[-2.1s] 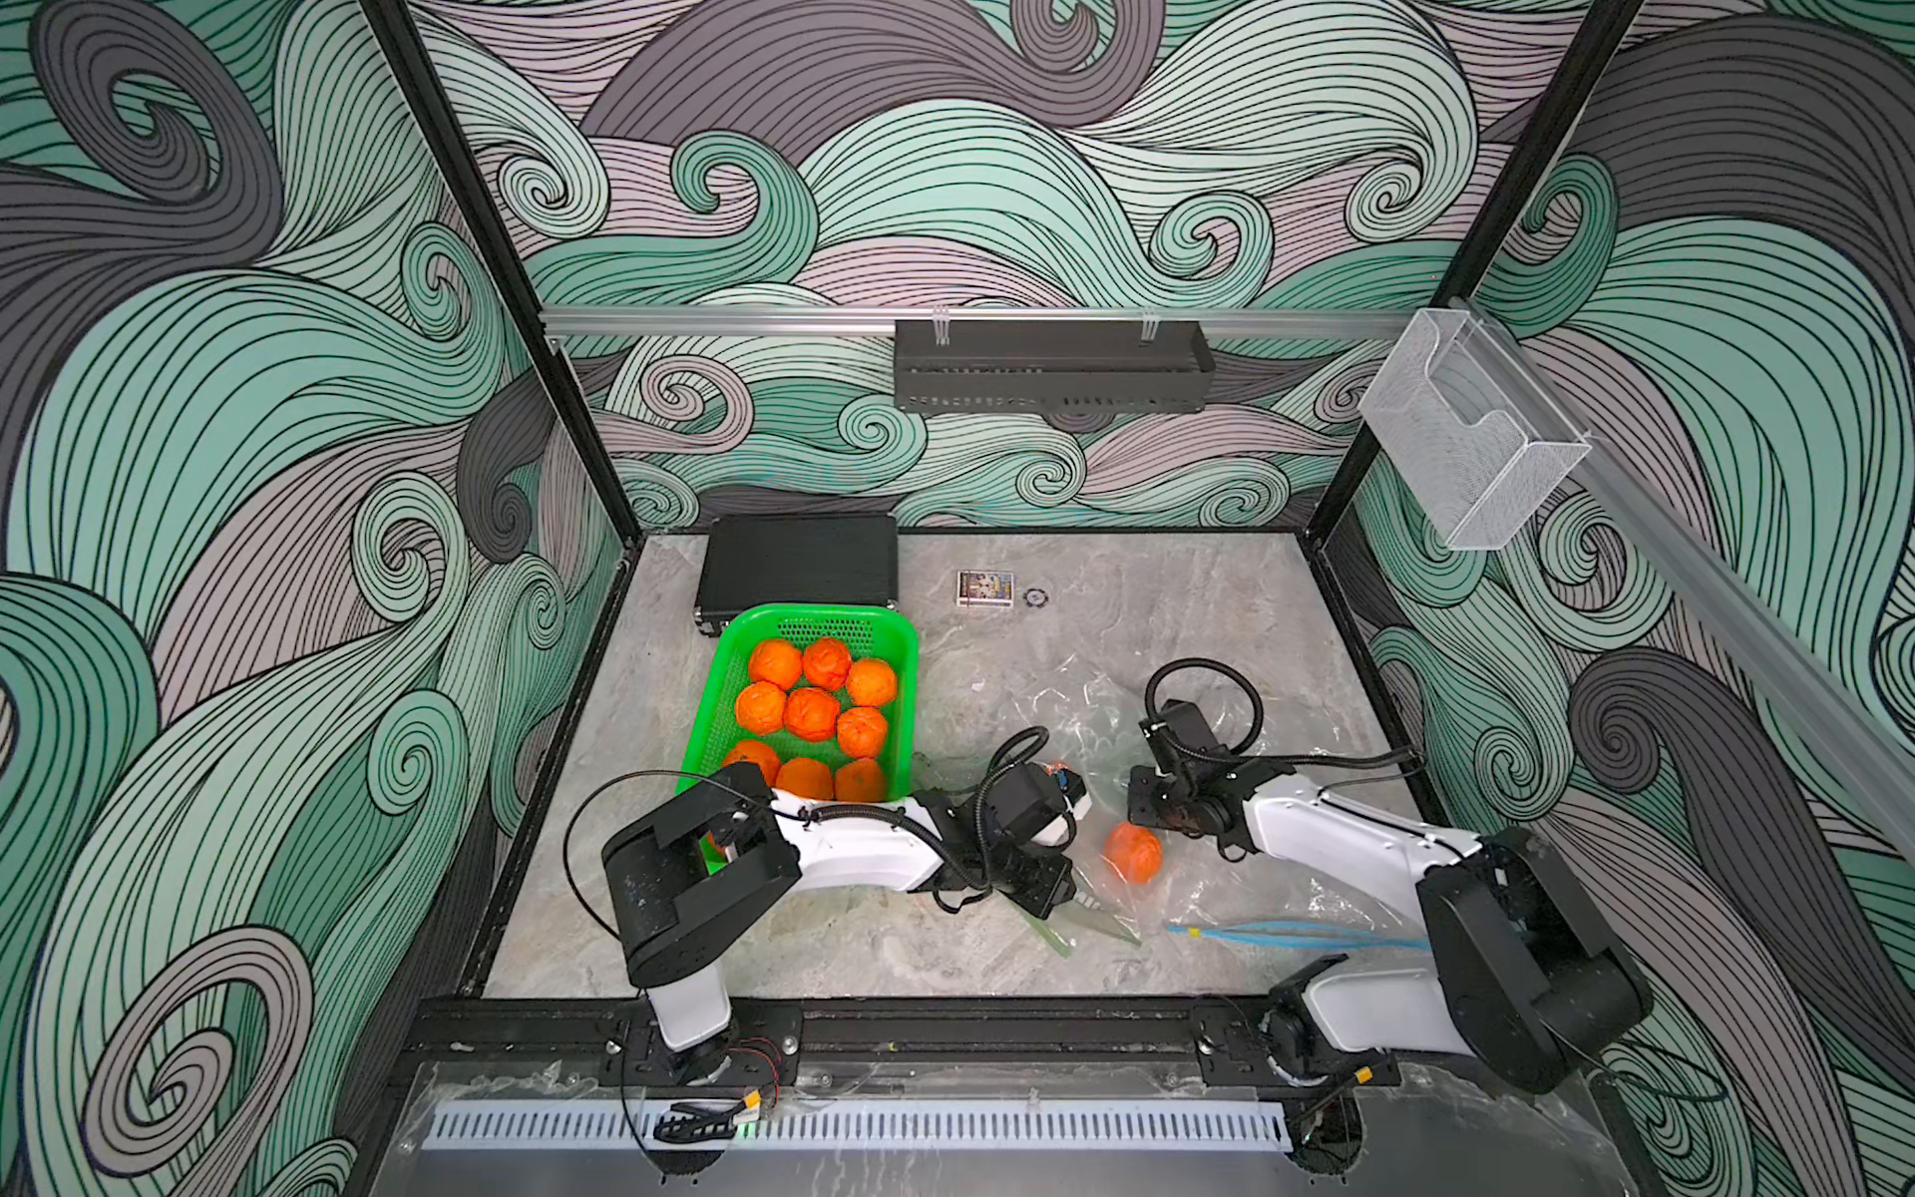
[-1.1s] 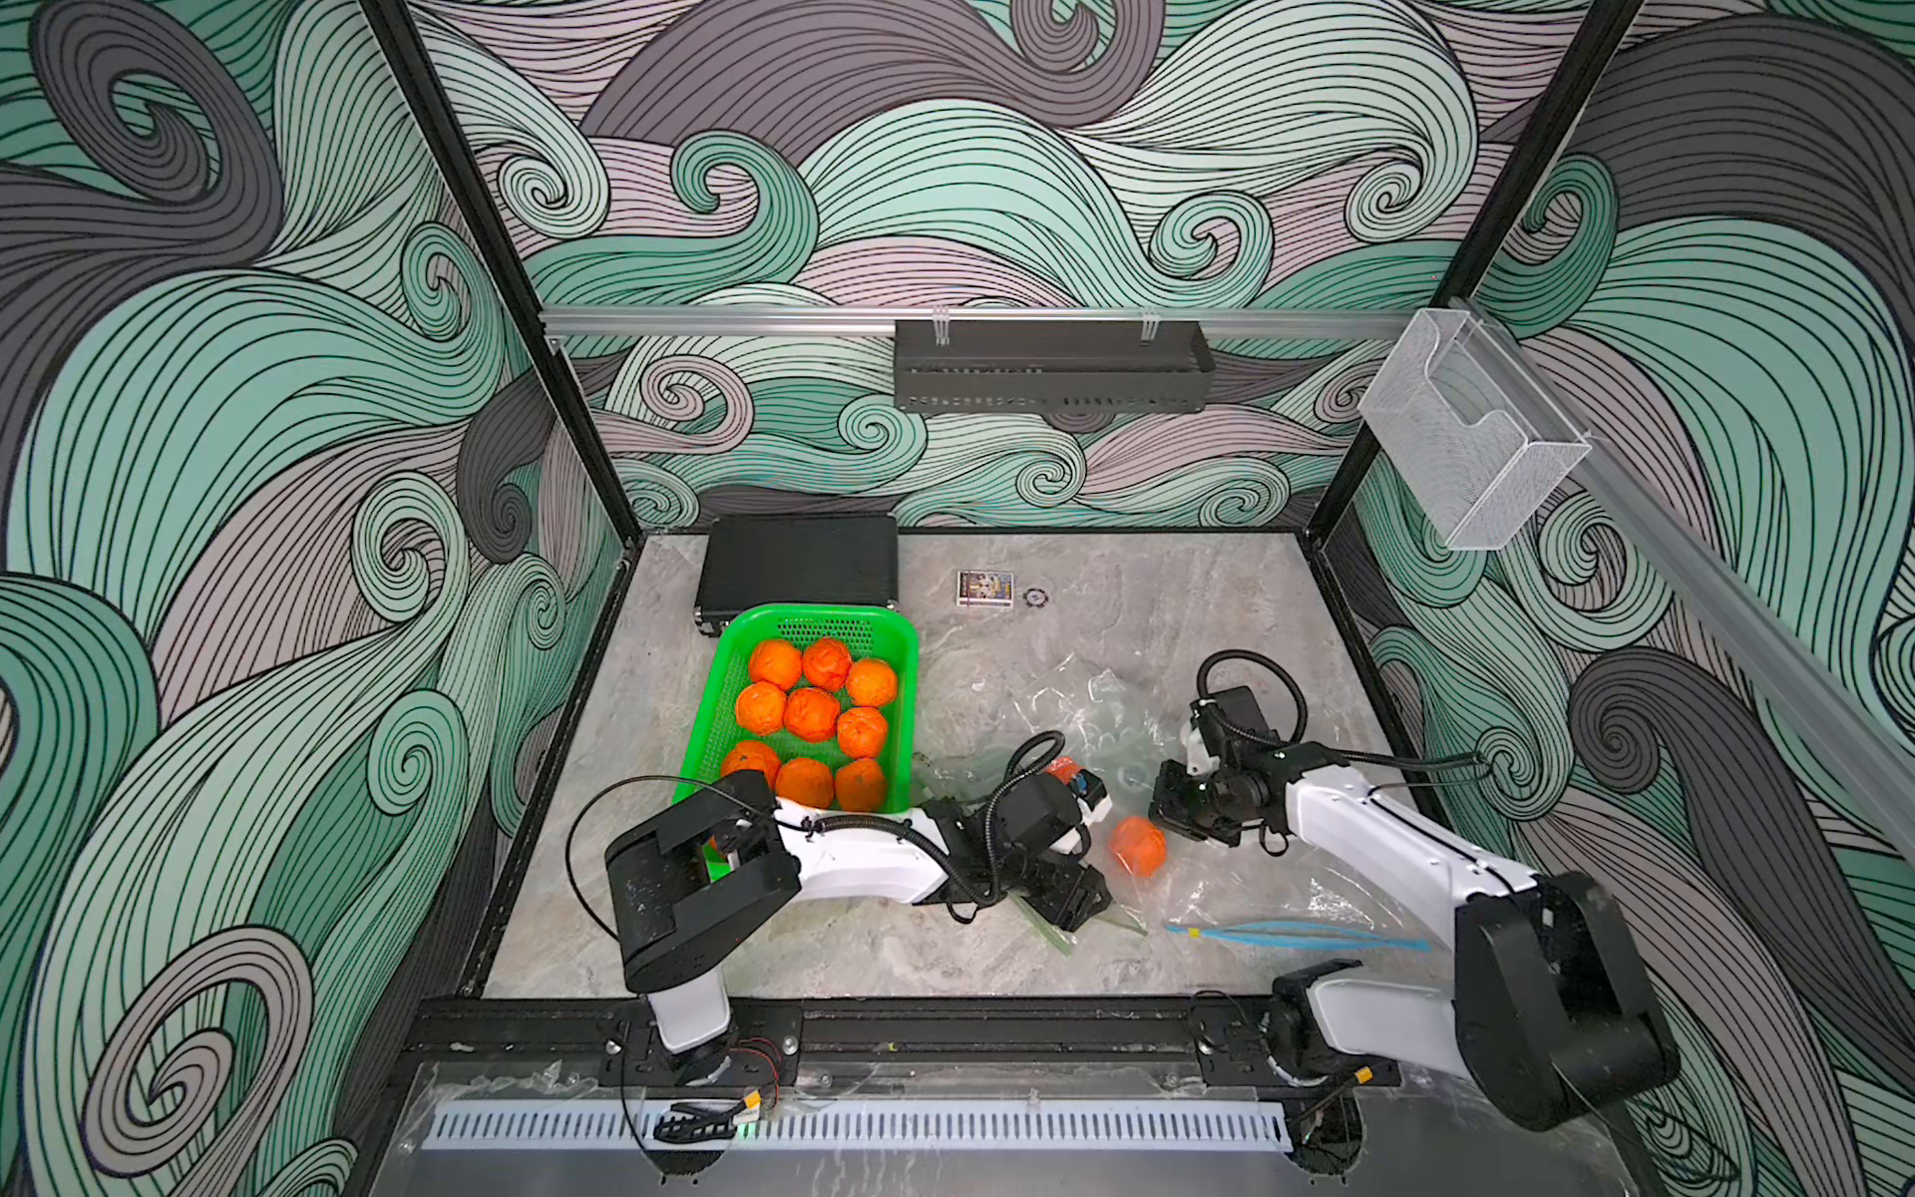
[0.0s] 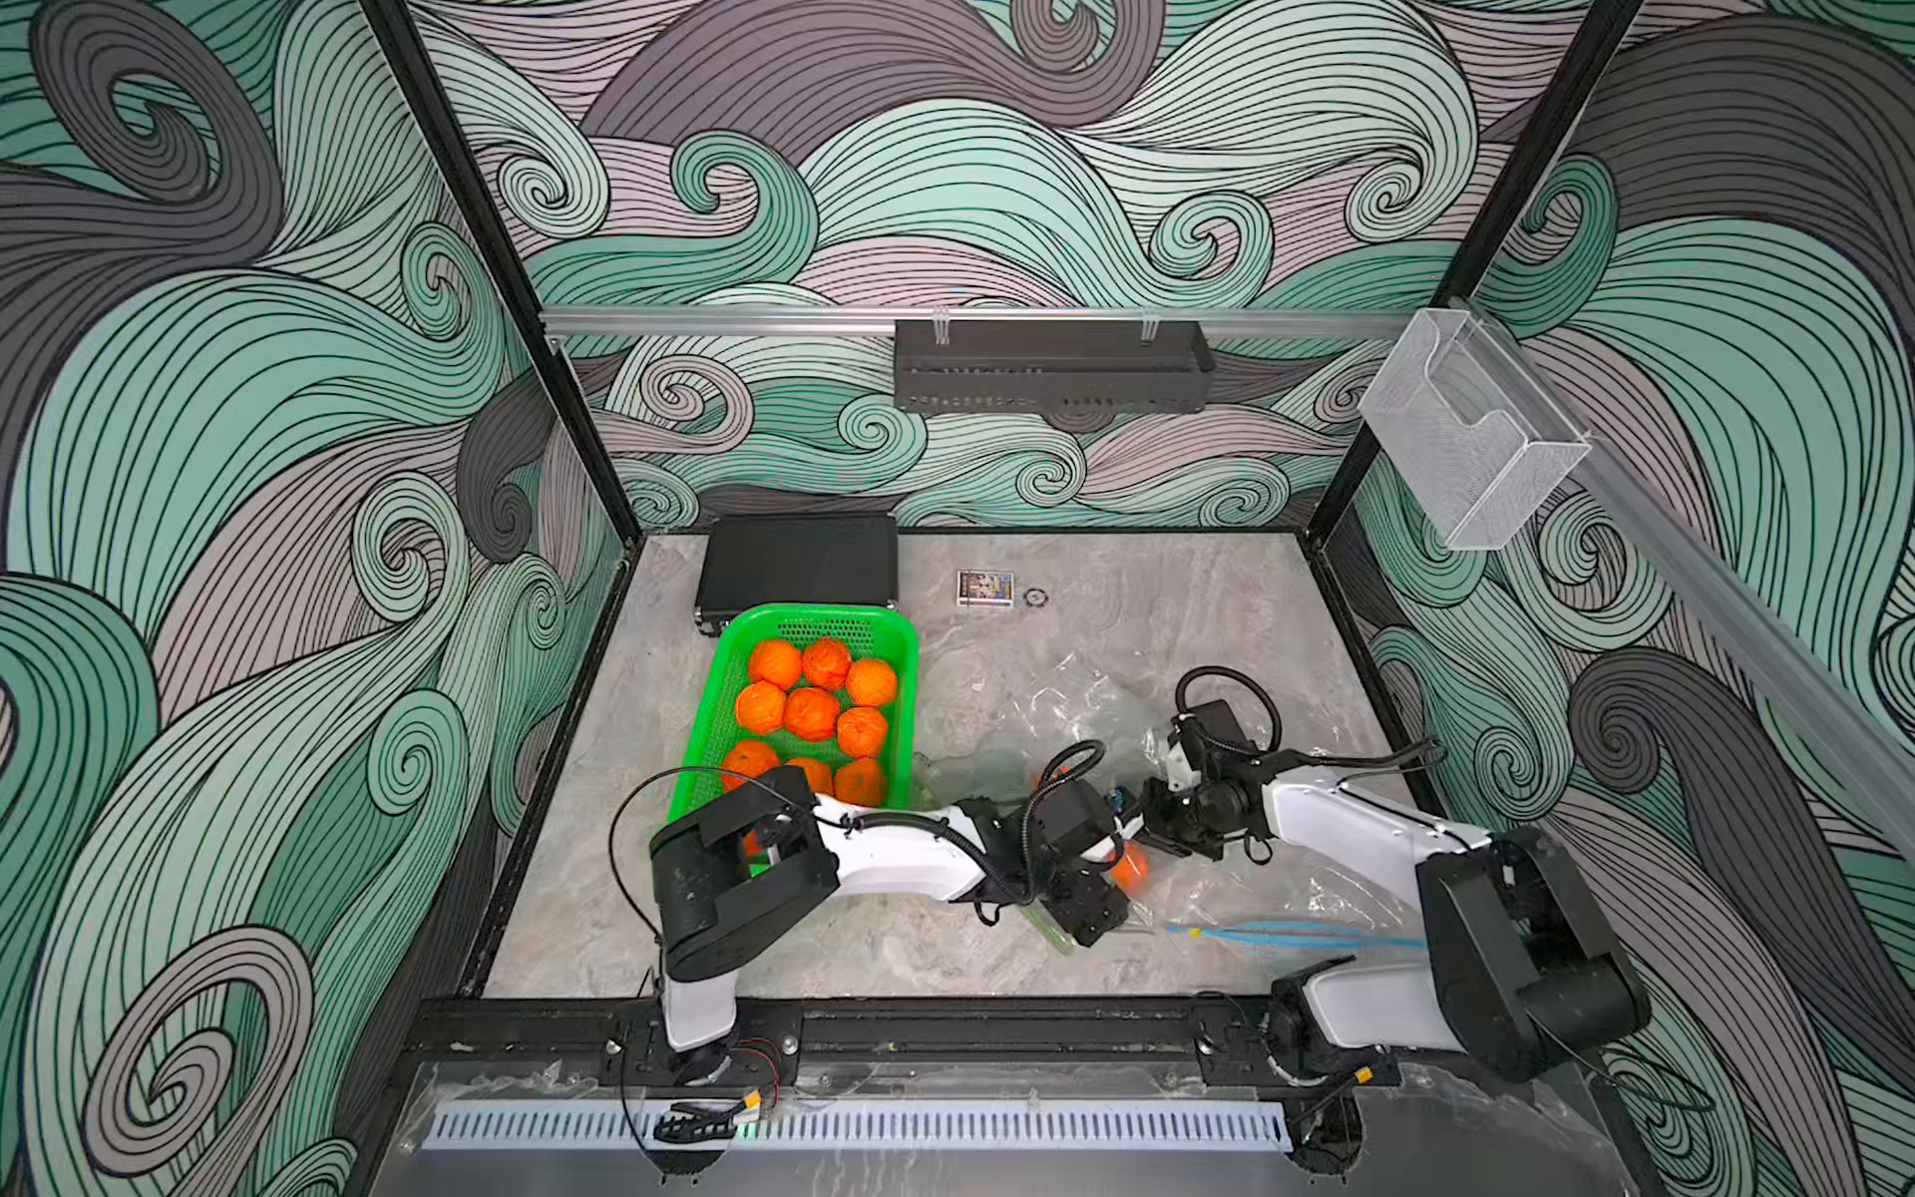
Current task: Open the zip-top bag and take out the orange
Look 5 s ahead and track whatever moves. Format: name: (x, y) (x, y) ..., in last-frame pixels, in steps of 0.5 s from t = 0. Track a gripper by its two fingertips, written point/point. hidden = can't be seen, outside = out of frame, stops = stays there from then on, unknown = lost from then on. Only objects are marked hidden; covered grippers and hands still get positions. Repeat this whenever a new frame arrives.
orange: (1122, 868) (1125, 868) (1123, 870) (1111, 875) (1098, 880) (1083, 869) (1007, 824) (907, 766) hidden hidden hidden
robot's left gripper: (1075, 867)/(1120, 919) (1068, 867)/(1098, 902) (1078, 855)/(1123, 905) (1100, 849)/(1143, 896) (1073, 865)/(1111, 906) (1058, 868)/(1093, 905) (1003, 804)/(1044, 836) (845, 794)/(893, 801) (787, 824)/(836, 820) (761, 842)/(808, 838) (755, 844)/(814, 840)

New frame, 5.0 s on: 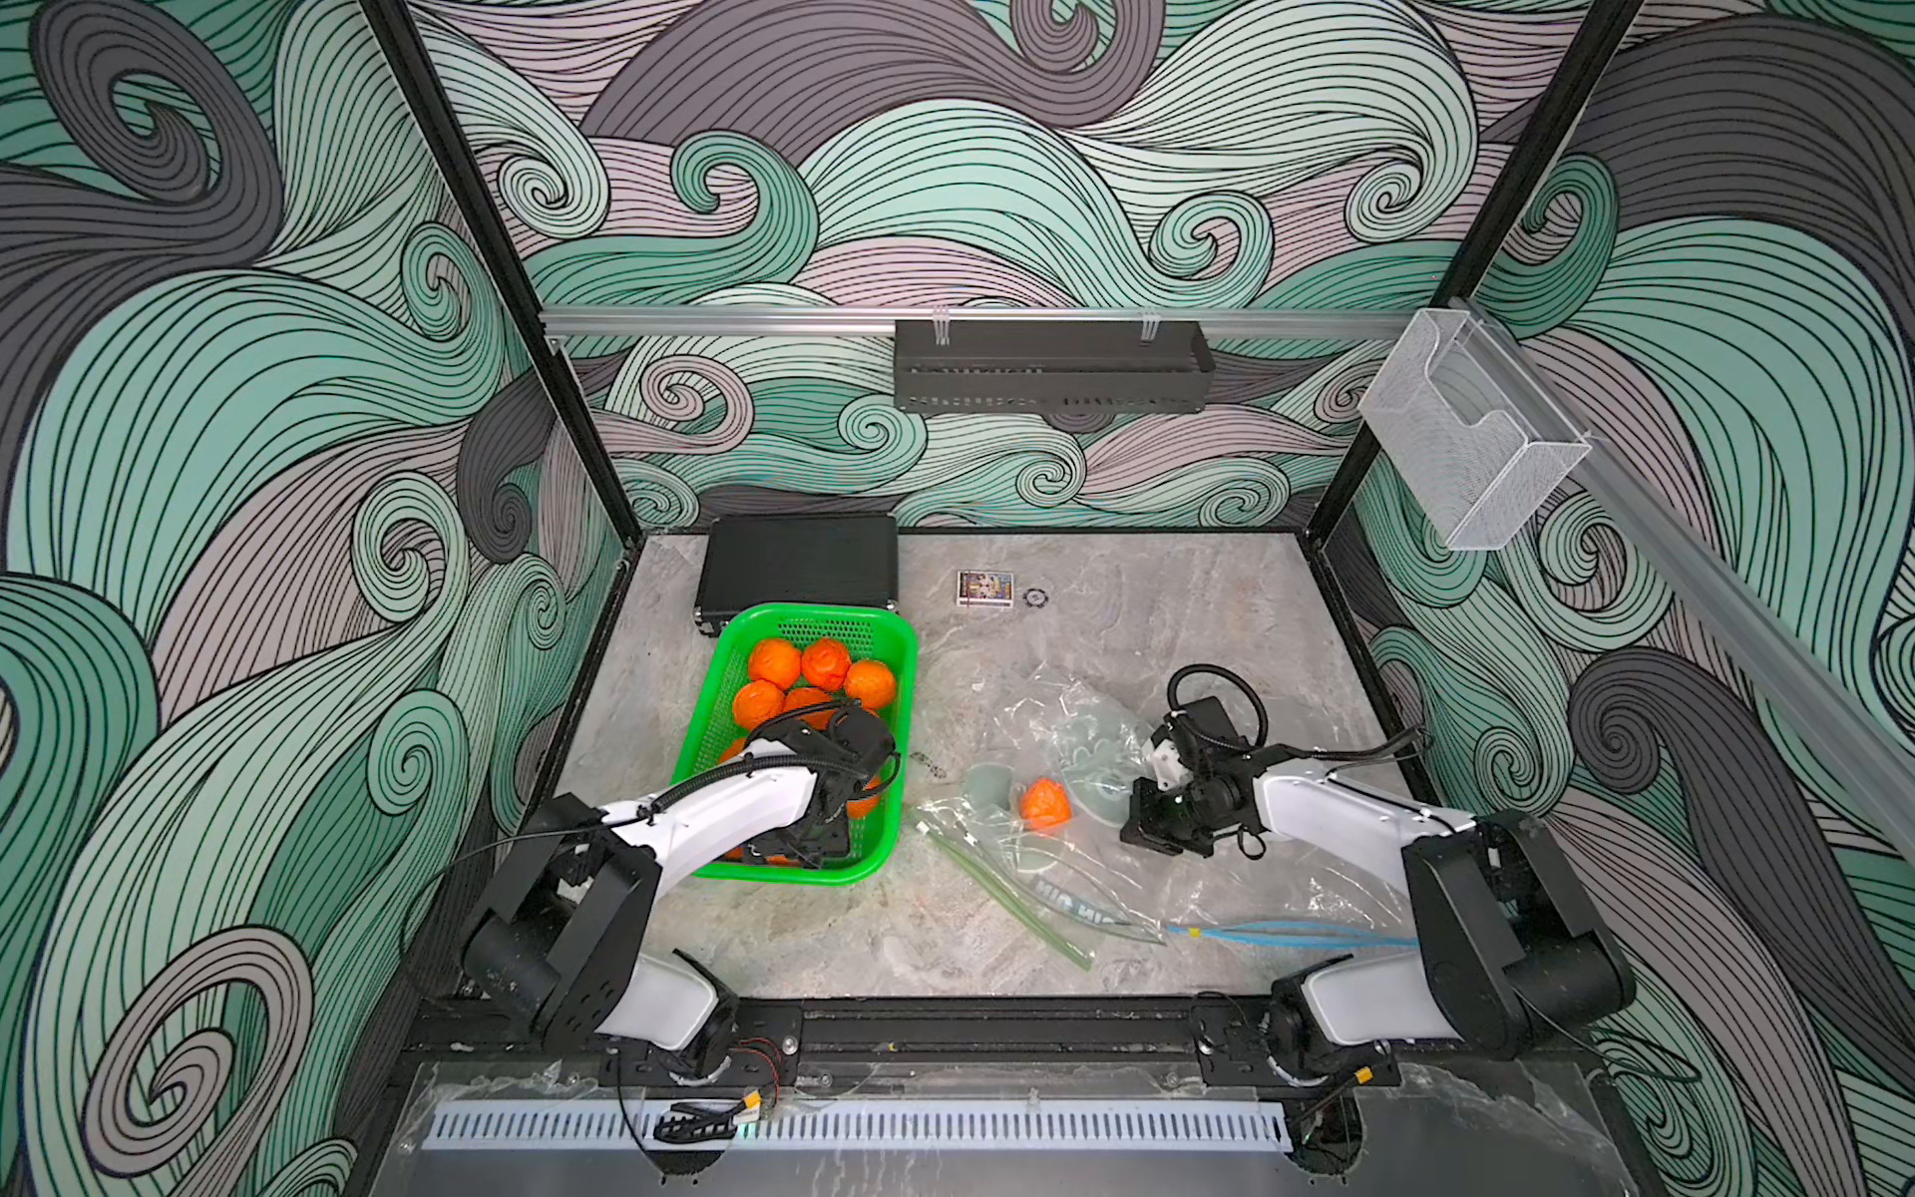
orange: (1041, 802) (1041, 802) (1047, 802) (1047, 802) (1038, 799) (1028, 797) (1018, 804) (1013, 806) (1010, 810) hidden (987, 826)
robot's left gripper: (755, 844)/(814, 840) (859, 799)/(890, 796) (1032, 894)/(1044, 901) (1024, 869)/(1036, 876) (1004, 854)/(1045, 873) (992, 842)/(1041, 860) (974, 827)/(1028, 844) stops
robot's right gripper: (1123, 836)/(1126, 838) (1123, 836)/(1126, 837) (1123, 836)/(1126, 837) (1124, 836)/(1127, 837) (1092, 764)/(1095, 765) (1036, 764)/(1039, 765) (1019, 791)/(1021, 791) (1030, 771)/(1032, 771) (1007, 795)/(1009, 795) (1003, 814)/(1005, 814) (1029, 816)/(1031, 816)

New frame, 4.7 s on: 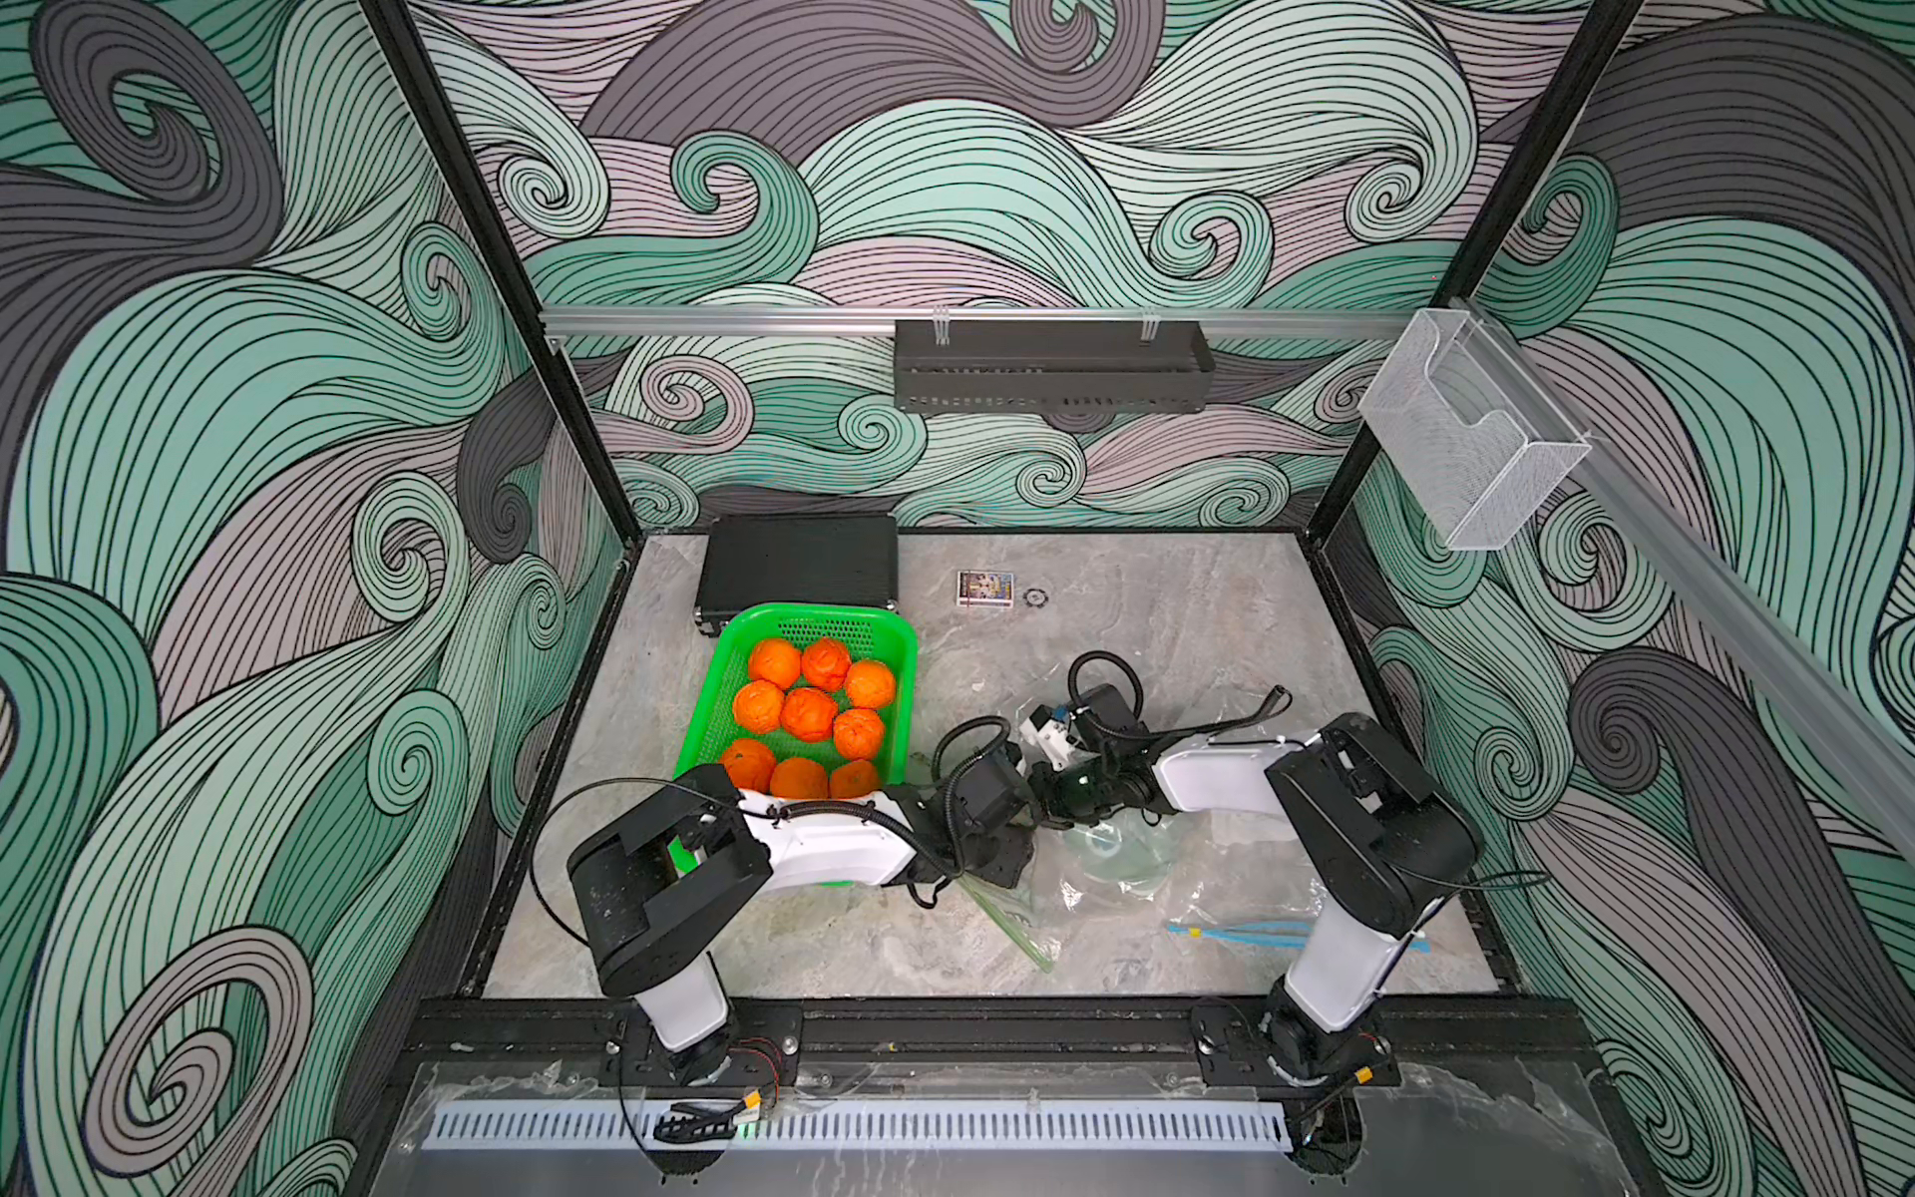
orange: hidden (987, 826) (987, 838) (1000, 855) (1017, 870) (1032, 880) hidden (1029, 855) (1005, 826) hidden hidden
robot's left gripper: (983, 835)/(1024, 851) (971, 831)/(1013, 848) (966, 841)/(1008, 859) (967, 853)/(1023, 882) (976, 857)/(1029, 890) (1006, 866)/(1059, 902) (1024, 863)/(1061, 886) (1004, 851)/(1043, 876) (957, 808)/(1000, 827) (819, 809)/(868, 810) (821, 832)/(867, 833)
robot's right gripper: (1006, 818)/(1008, 818) (1036, 808)/(1038, 809) (1041, 802)/(1044, 803) (1063, 801)/(1065, 802) stops

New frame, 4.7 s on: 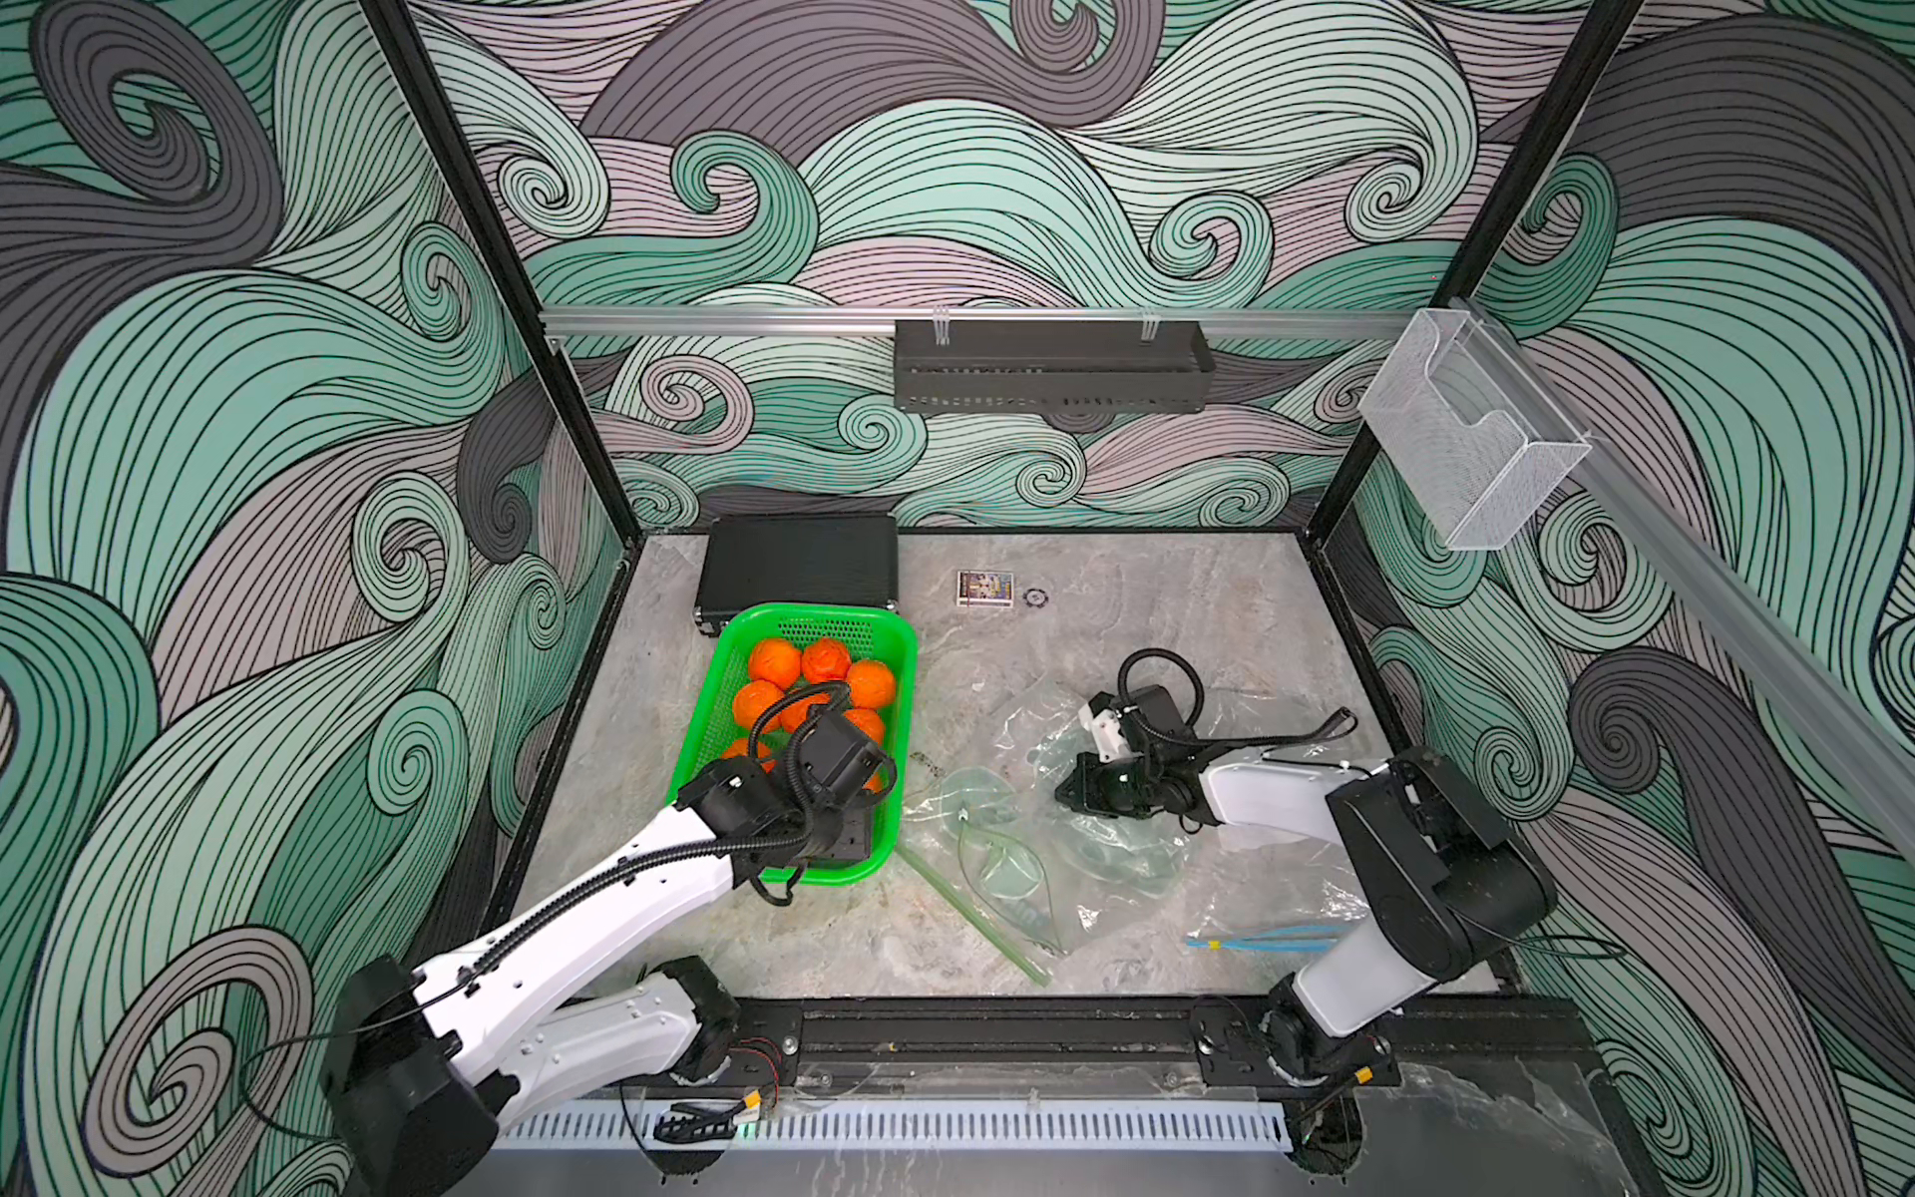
orange: hidden hidden hidden (796, 844) (796, 840) (796, 838) (804, 836) (844, 828) (880, 823) stops
orange: hidden hidden hidden (847, 847) (850, 846) (850, 844) (857, 842) (898, 834) (934, 829) stops
clear bag with green zip: (1053, 841) (1054, 841) (1055, 841) (1056, 841) (1068, 846) (1068, 844) (1073, 843) (1099, 841) (1128, 843) stops
green basket of oranges: (793, 739) (795, 741) (797, 743) (799, 745) (799, 745) (799, 745) (807, 743) (849, 735) (880, 730) stops
robot's left gripper: (815, 824)/(863, 823) (822, 835)/(868, 835) (818, 828)/(881, 829) (812, 821)/(880, 822) (783, 781)/(851, 778) (646, 760)/(717, 710) (686, 754)/(716, 702) (753, 731)/(782, 690) (773, 719)/(813, 678) (642, 739)/(706, 703) (685, 718)/(749, 703)
robot's right gripper: (1059, 795)/(1061, 796) (1059, 795)/(1061, 796) (1059, 795)/(1061, 796) (1068, 801)/(1070, 802) (1092, 769)/(1095, 770) (1131, 801)/(1135, 801) (1132, 812)/(1135, 812) (1134, 812)/(1137, 812) (1129, 806)/(1149, 806) (1180, 690)/(1257, 698) (1203, 706)/(1271, 711)

